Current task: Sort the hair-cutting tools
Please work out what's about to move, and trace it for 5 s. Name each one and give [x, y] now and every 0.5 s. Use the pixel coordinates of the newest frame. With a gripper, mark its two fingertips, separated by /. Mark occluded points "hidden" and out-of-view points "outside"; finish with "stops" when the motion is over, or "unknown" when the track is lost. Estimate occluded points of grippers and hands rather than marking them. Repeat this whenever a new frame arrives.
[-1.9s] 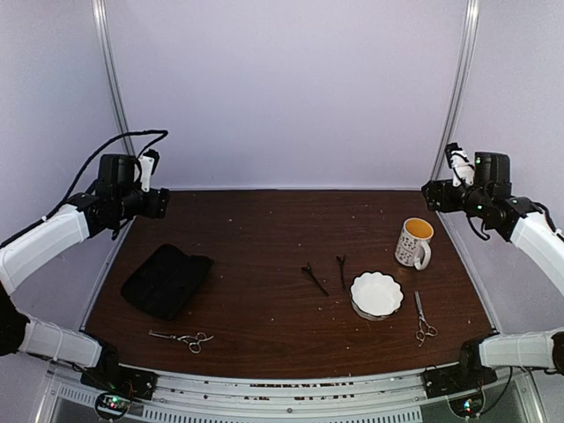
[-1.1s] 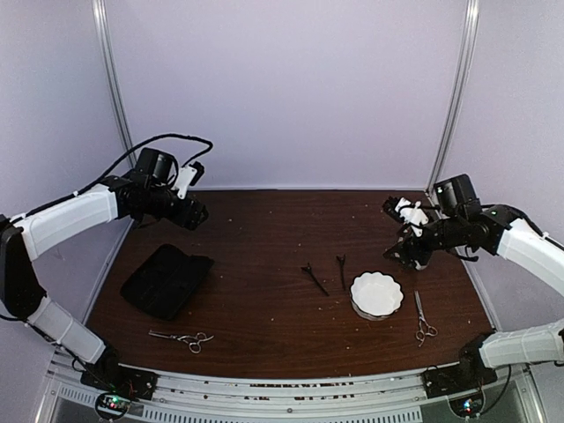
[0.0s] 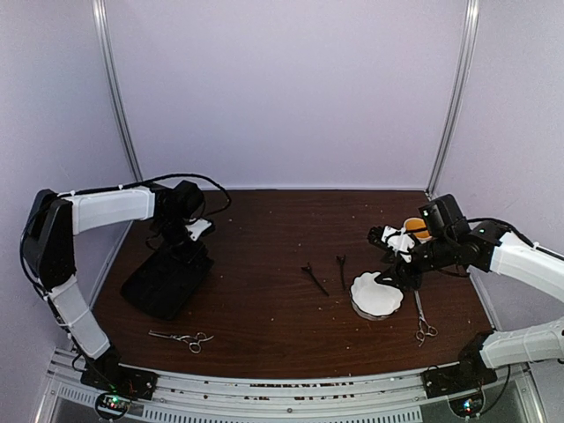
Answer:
black zip tool case: [167, 281] [167, 281] [176, 280] [216, 288] [243, 296] [259, 304] [264, 301] stops
black hair clip: [315, 279] [315, 279] [315, 279] [315, 279] [315, 279] [315, 279] [315, 279] [315, 279] [315, 279] [316, 280] [321, 256]
left gripper: [194, 266]/[209, 258] [203, 265]/[208, 262] [218, 267]/[224, 263] [252, 299]/[257, 295] [278, 319]/[283, 314] [292, 333]/[297, 329] [274, 315]/[289, 308] [240, 274]/[263, 257] [229, 261]/[253, 240] [230, 262]/[255, 241] [231, 271]/[258, 251]
right gripper: [393, 290]/[375, 280] [392, 290]/[373, 280] [392, 289]/[373, 279] [392, 289]/[373, 279] [392, 289]/[374, 278] [391, 291]/[373, 280] [389, 279]/[371, 269] [356, 267]/[337, 261] [334, 281]/[319, 273] [326, 288]/[319, 282] [337, 266]/[332, 262]

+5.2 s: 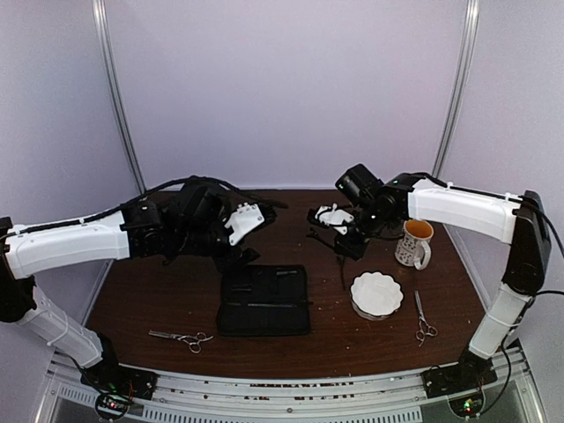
black hair clip: [324, 242] [324, 275] [297, 290] [289, 303] [293, 307] [295, 305] [295, 305] [294, 301] [293, 300] [293, 300] [289, 297]
left gripper: [231, 276]/[259, 256] [212, 315]/[238, 299] [218, 334]/[245, 320] [236, 344]/[260, 331] [238, 344]/[262, 331] [251, 342]/[275, 328] [268, 309]/[283, 298] [275, 308]/[285, 299] [277, 307]/[285, 297] [282, 306]/[286, 301] [276, 302]/[281, 298]
right gripper: [344, 255]/[338, 250] [347, 284]/[342, 280] [315, 297]/[309, 292] [308, 308]/[302, 303] [316, 312]/[308, 306] [335, 296]/[319, 299] [374, 292]/[353, 294] stops

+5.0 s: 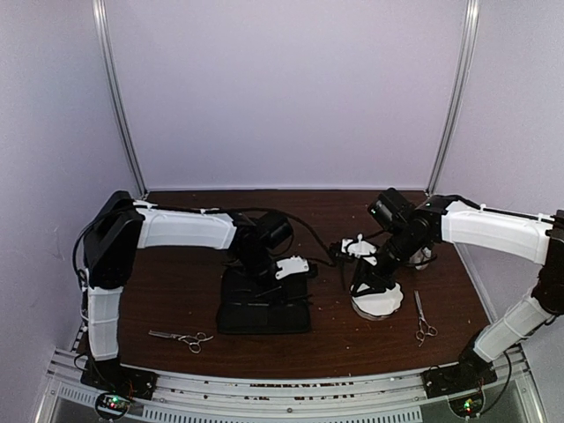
black hair clip: [292, 299] [237, 269] [209, 269] [218, 294] [228, 324] [236, 328] [259, 321] [262, 322] [272, 327] stops
left gripper: [279, 303]/[284, 299] [215, 281]/[219, 277] [184, 283]/[188, 279] [193, 305]/[197, 301] [209, 329]/[214, 324] [226, 331]/[231, 327] [248, 325]/[253, 321] [243, 317]/[252, 310] [225, 281]/[241, 273] [228, 277]/[241, 270] [230, 272]/[236, 268]
right gripper: [373, 292]/[352, 295] [356, 321]/[335, 323] [321, 330]/[302, 327] [319, 337]/[309, 333] [323, 340]/[316, 336] [323, 340]/[316, 336] [323, 340]/[316, 336] [323, 340]/[316, 336] [323, 340]/[316, 336] [323, 340]/[316, 335] [320, 336]/[313, 332]

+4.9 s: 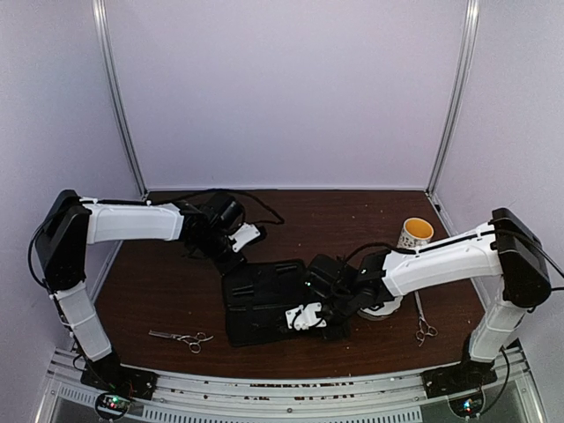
black zip tool case: [268, 302] [266, 292] [268, 291] [269, 291] [271, 293] [271, 293] [271, 293] [271, 293] [271, 298] [271, 300] [271, 296]
black hair clip: [271, 325] [272, 316] [273, 315] [273, 315] [264, 299] [260, 298] [271, 301] [280, 315] [280, 320] stops
right gripper: [323, 338]/[316, 333] [311, 331]/[302, 326] [303, 325]/[295, 320] [297, 324]/[291, 320] [287, 306]/[282, 302] [285, 306]/[280, 302] [298, 311]/[292, 307] [307, 321]/[302, 318] [307, 329]/[298, 323] [334, 288]/[321, 285] [353, 262]/[337, 259]

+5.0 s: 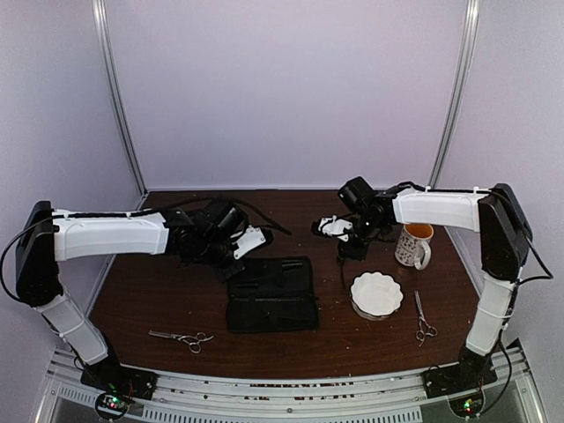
black hair clip: [342, 272] [342, 272] [336, 272] [326, 271] [326, 270] [328, 271] [335, 271] [338, 261] [330, 260] [305, 285] [292, 301]
left gripper: [228, 278]/[238, 271] [236, 257]/[258, 241] [231, 266]/[254, 251] [229, 270]/[251, 255] [227, 272]/[250, 256] [225, 274]/[246, 258] [225, 276]/[245, 261] [217, 288]/[237, 272] [212, 305]/[230, 291] [211, 326]/[228, 313] [216, 335]/[229, 324]
right gripper: [354, 260]/[338, 257] [352, 266]/[338, 263] [343, 273]/[335, 271] [331, 276]/[324, 273] [328, 272]/[322, 269] [331, 276]/[325, 273] [337, 274]/[331, 272] [342, 263]/[336, 261] [335, 262]/[328, 260] [310, 287]/[304, 285] [295, 302]/[289, 300]

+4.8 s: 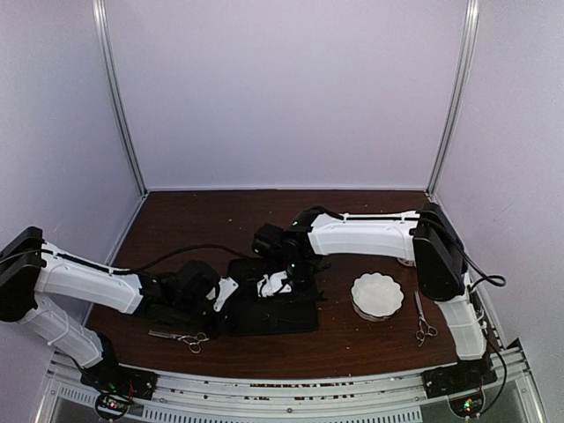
black hair clip: [293, 300] [287, 304] [282, 306] [280, 306] [282, 304] [283, 303] [284, 302] [275, 304] [275, 307] stops
left gripper: [215, 336]/[230, 322] [219, 335]/[228, 328] [220, 335]/[228, 329] [221, 335]/[228, 330] [221, 335]/[228, 330] [222, 335]/[229, 330] [222, 336]/[229, 330] [220, 335]/[229, 328] [212, 330]/[227, 317] [215, 301]/[236, 280] [243, 267]/[266, 241]
right gripper: [297, 300]/[291, 299] [290, 306]/[284, 304] [285, 307]/[279, 305] [283, 307]/[277, 305] [286, 305]/[280, 303] [288, 304]/[282, 302] [290, 302]/[284, 300] [286, 299]/[276, 297] [299, 289]/[285, 286] [335, 277]/[318, 274] [407, 283]/[389, 281]

